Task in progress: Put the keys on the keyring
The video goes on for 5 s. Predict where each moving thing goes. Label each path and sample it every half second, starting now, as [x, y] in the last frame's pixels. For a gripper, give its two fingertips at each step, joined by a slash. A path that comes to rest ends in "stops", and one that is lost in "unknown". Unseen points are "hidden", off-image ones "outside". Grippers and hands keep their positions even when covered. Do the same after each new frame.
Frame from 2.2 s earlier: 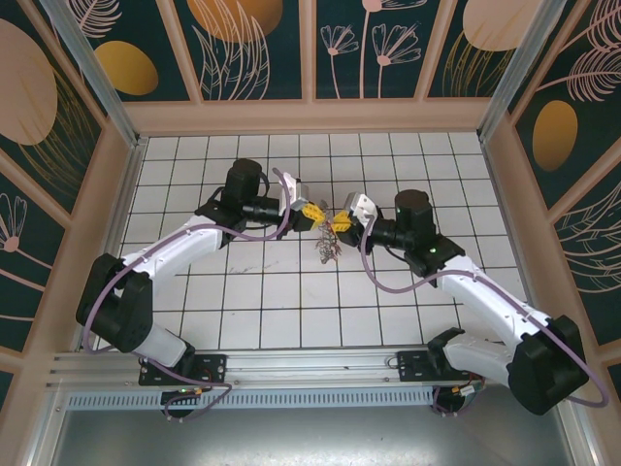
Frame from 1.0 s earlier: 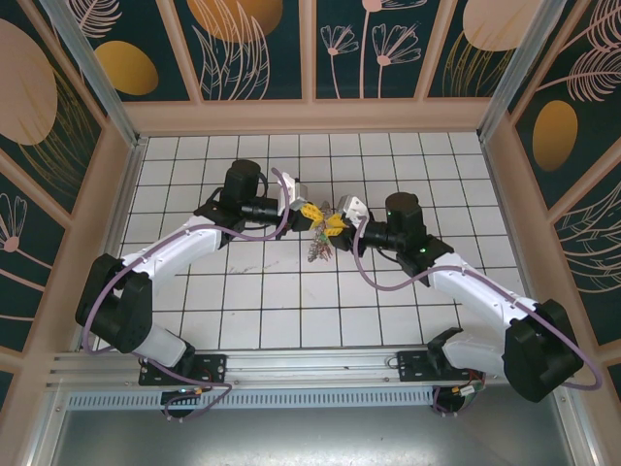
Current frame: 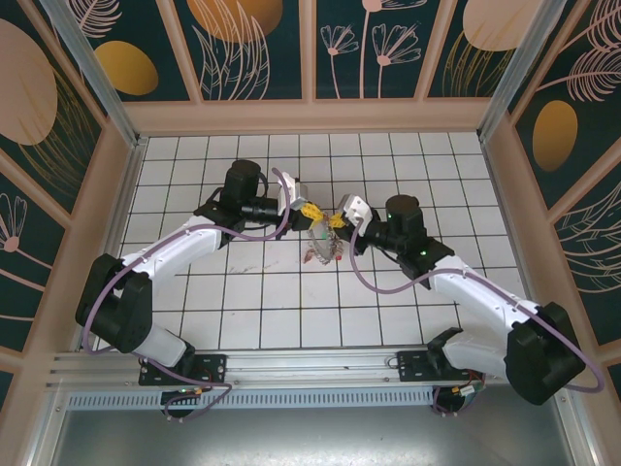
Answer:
large metal keyring disc: [323, 234] [319, 232] [319, 231] [323, 234] [322, 234] [321, 234] [320, 234] [318, 234] [303, 231] [310, 241] [317, 252]
red-headed key: [330, 224] [329, 225] [330, 223] [329, 224] [327, 226] [325, 228] [324, 230] [322, 230] [308, 229] [321, 244] [335, 259]
green-headed key: [325, 237] [323, 237] [323, 235] [324, 242] [322, 242] [322, 242] [321, 244] [318, 242] [306, 238] [315, 248] [324, 257]
robot's left gripper: [321, 217]/[321, 218] [320, 219]/[320, 220] [320, 219]/[320, 220] [320, 220]/[320, 221] [320, 220]/[320, 221] [319, 220]/[320, 221] [319, 221]/[319, 222] [316, 221]/[316, 222] [306, 221]/[306, 222] [326, 248]/[326, 249] [337, 256]/[337, 256]
robot's right gripper: [331, 221]/[331, 221] [335, 223]/[335, 223] [335, 219]/[336, 219] [333, 220]/[333, 220] [334, 224]/[336, 220] [329, 224]/[332, 217] [325, 218]/[329, 211] [345, 205]/[353, 196] [356, 203]/[365, 197] [371, 199]/[380, 194] [378, 205]/[387, 202]

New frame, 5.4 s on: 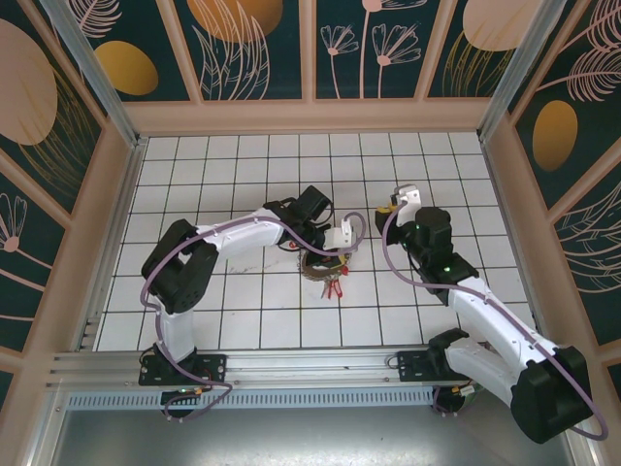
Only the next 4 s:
red-headed key: [345, 271] [355, 276] [360, 279] stops
robot's left gripper: [342, 262]/[342, 263] [345, 266]/[345, 267] [348, 245]/[348, 253] [276, 190]/[302, 217] [180, 199]/[218, 199] [160, 213]/[197, 206] [165, 216]/[201, 211] [176, 219]/[210, 218] [163, 213]/[198, 207]
robot's right gripper: [380, 208]/[389, 205] [385, 209]/[394, 207] [387, 208]/[396, 206] [402, 201]/[430, 199] [430, 220]/[459, 229] [421, 224]/[445, 227] [414, 214]/[446, 216] stops

